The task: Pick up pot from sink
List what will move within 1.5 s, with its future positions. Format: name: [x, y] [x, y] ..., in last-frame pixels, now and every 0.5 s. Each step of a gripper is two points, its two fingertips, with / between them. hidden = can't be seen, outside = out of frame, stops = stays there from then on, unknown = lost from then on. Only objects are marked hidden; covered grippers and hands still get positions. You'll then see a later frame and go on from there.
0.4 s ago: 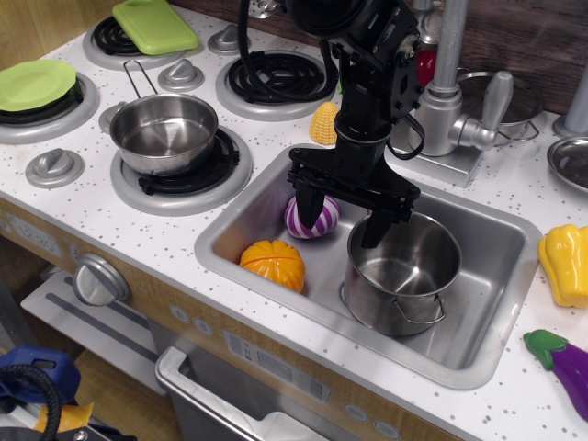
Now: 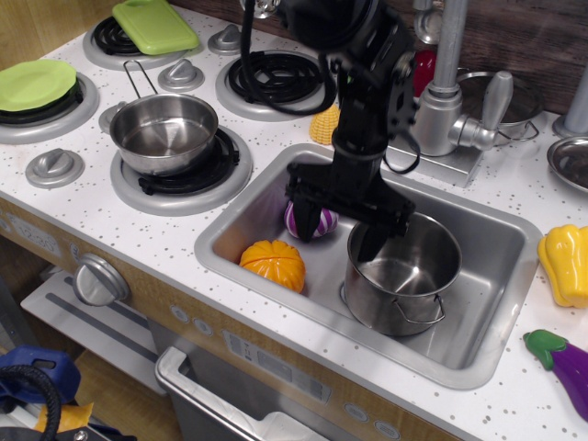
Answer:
steel pot with two handles: [402, 273] [399, 272] [392, 260] [397, 211]
black robot gripper: [305, 240]/[365, 261] [311, 266]/[358, 275] [326, 248]/[350, 251] [341, 185]/[357, 185]

